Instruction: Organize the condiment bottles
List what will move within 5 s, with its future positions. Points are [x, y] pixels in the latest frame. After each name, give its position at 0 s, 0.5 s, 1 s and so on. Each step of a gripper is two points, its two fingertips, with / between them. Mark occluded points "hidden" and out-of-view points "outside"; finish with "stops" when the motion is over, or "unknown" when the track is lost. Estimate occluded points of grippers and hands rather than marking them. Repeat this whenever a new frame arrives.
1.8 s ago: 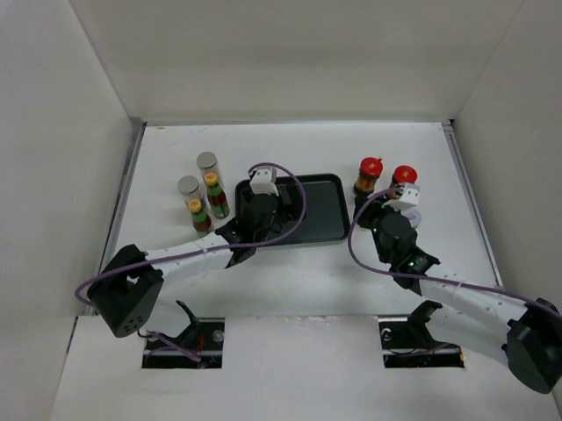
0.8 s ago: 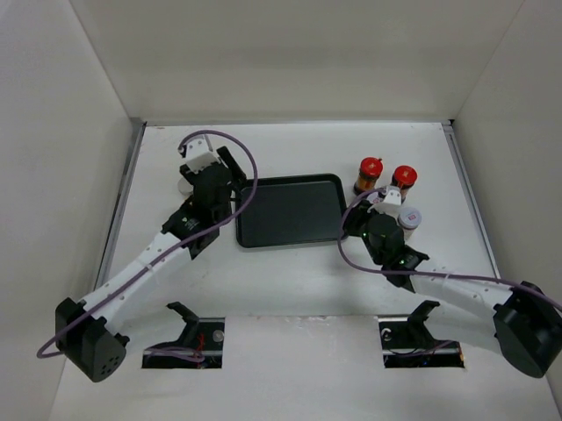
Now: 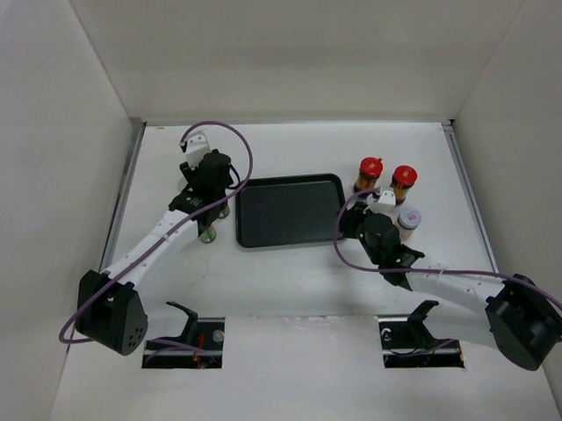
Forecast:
yellow-capped sauce bottle: [220, 196] [220, 196] [220, 196] [219, 194] [219, 191] [235, 182] [249, 179] stops
robot's left gripper: [203, 178]/[218, 172] [205, 179]/[217, 174] [204, 177]/[215, 172] [204, 176]/[215, 171] [204, 174]/[216, 169] [218, 155]/[231, 152] [243, 159]/[254, 157] [236, 161]/[257, 156] [216, 158]/[241, 151] [182, 198]/[203, 190] [185, 205]/[201, 200]
robot's right gripper: [339, 212]/[344, 212] [339, 211]/[345, 212] [339, 205]/[352, 208] [339, 206]/[352, 208] [338, 208]/[350, 210] [337, 209]/[350, 211] [337, 209]/[350, 211] [337, 209]/[350, 211] [339, 206]/[353, 208] stops

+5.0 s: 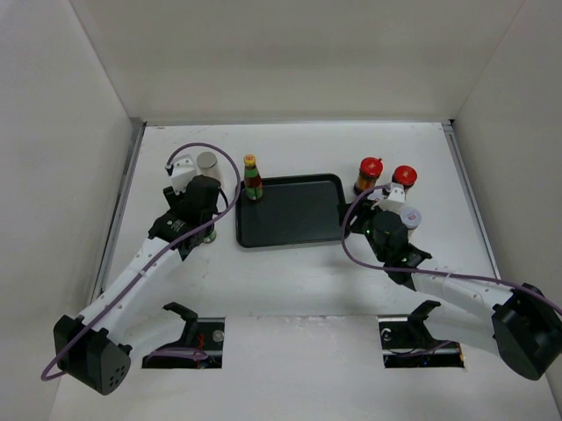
yellow-capped sauce bottle: [204, 223] [204, 223] [216, 211] [237, 205] [250, 211] [261, 209] [272, 190] [274, 180] stops
robot's left gripper: [185, 205]/[201, 200] [189, 205]/[201, 201] [197, 195]/[210, 192] [225, 186]/[238, 185] [242, 187]/[254, 187] [248, 189]/[260, 189] [262, 167]/[273, 166] [263, 157]/[278, 156] [263, 148]/[297, 146] [277, 194]/[283, 194] [246, 219]/[261, 216]
robot's right gripper: [339, 204]/[354, 207] [339, 204]/[354, 207] [339, 204]/[354, 207] [339, 205]/[354, 207] [339, 205]/[354, 207] [339, 205]/[354, 208] [339, 205]/[354, 208] [338, 205]/[353, 208] [345, 205]/[349, 205] [361, 203]/[374, 207] [369, 198]/[394, 207]

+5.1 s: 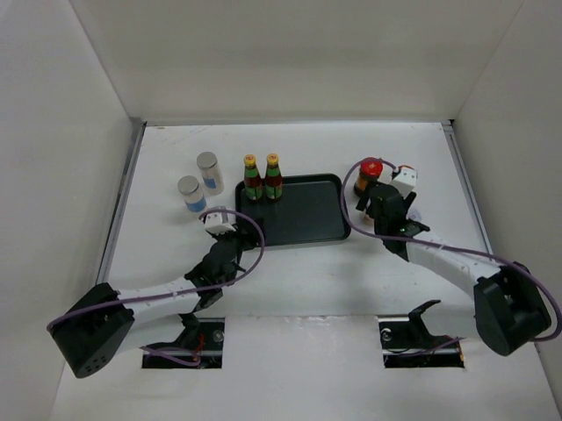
small white-lidded jar: [373, 210] hidden hidden [304, 186] [302, 183] stops
small white-lidded jar: [407, 224] [407, 224] [407, 224] hidden [407, 224] [407, 224] hidden hidden [322, 187] stops
robot's left gripper: [242, 221]/[261, 217] [237, 218]/[256, 213] [235, 218]/[254, 212] [236, 218]/[254, 212] [237, 220]/[256, 213] [242, 223]/[262, 217] [243, 223]/[262, 218] [243, 223]/[262, 218] [243, 223]/[263, 218] [240, 221]/[259, 216] [234, 200]/[245, 196]
robot's right gripper: [367, 196]/[391, 204] [368, 201]/[388, 206] [326, 170]/[346, 173] [296, 176]/[316, 177] [327, 176]/[337, 177] [409, 201]/[435, 220] [399, 215]/[419, 225] [365, 201]/[386, 206] [315, 181]/[335, 183] [313, 170]/[339, 172] [340, 189]/[343, 189]

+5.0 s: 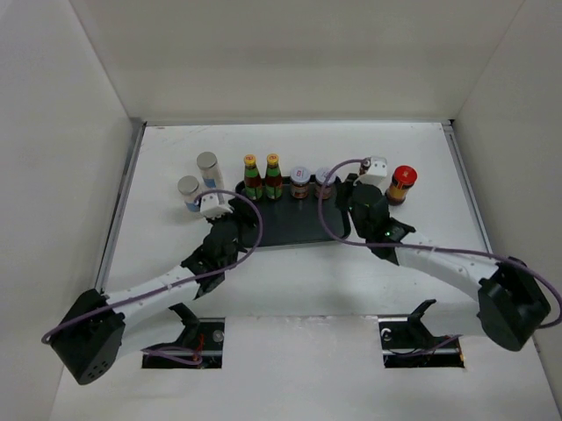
white shaker with blue label: [192, 196] hidden hidden hidden hidden hidden hidden [251, 216] stops
robot's left gripper: [238, 205]/[251, 201] [176, 193]/[196, 179] [175, 191]/[198, 178] [180, 195]/[197, 185] [217, 191]/[238, 185] [247, 201]/[267, 199] [238, 205]/[262, 202] [231, 196]/[262, 191] [193, 170]/[223, 156] [192, 170]/[218, 159] [194, 172]/[212, 164]
robot's right gripper: [339, 184]/[342, 184] [328, 216]/[338, 216] [321, 217]/[333, 216] [321, 216]/[334, 216] [322, 216]/[335, 216] [323, 214]/[336, 214] [323, 215]/[337, 214] stops

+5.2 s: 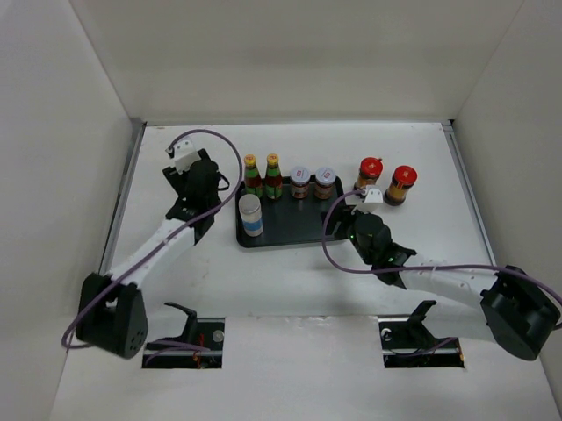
white shaker with blue label: hidden [234, 166] hidden hidden hidden hidden [284, 206] stops
robot's left gripper: [182, 175]/[201, 166] [237, 165]/[260, 162] [274, 185]/[295, 187] [274, 196]/[294, 198] [272, 197]/[298, 200] [274, 183]/[305, 187] [236, 186]/[241, 185] [208, 219]/[216, 216] [212, 219]/[224, 213] stops
robot's right gripper: [322, 213]/[341, 212] [329, 212]/[349, 213] [332, 210]/[351, 212] [332, 210]/[352, 211] [332, 209]/[354, 210] [334, 209]/[355, 211] [344, 213]/[346, 213] [356, 168]/[380, 175] [357, 163]/[383, 170] [359, 171]/[382, 176] [361, 174]/[384, 177]

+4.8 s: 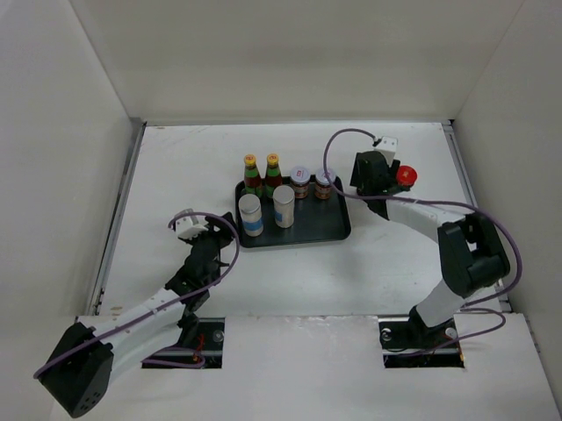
white shaker with blue label: [284, 206] [284, 206] [281, 206] [273, 205] stops
red-lidded sauce jar: hidden [321, 201] [306, 208] [299, 207] stops
red-lidded sauce jar: [400, 185] [400, 185] [400, 185] [400, 185] [400, 185] hidden [400, 185] [364, 191] [334, 202] [328, 205] [328, 204]
robot's left gripper: [211, 221]/[228, 212] [211, 221]/[228, 212] [210, 220]/[227, 211] [210, 221]/[227, 211] [211, 220]/[228, 211] [211, 221]/[228, 211] [212, 221]/[229, 212] [211, 221]/[230, 211] [198, 220]/[221, 204] [195, 227]/[220, 209] [191, 227]/[216, 207]
robot's right gripper: [361, 174]/[383, 178] [324, 184]/[348, 183] [296, 205]/[318, 201] [284, 202]/[310, 196] [353, 172]/[361, 173] [389, 175]/[417, 184] [393, 175]/[415, 182] [353, 174]/[376, 177] [320, 198]/[342, 196] [323, 181]/[353, 181] [374, 189]/[390, 198]

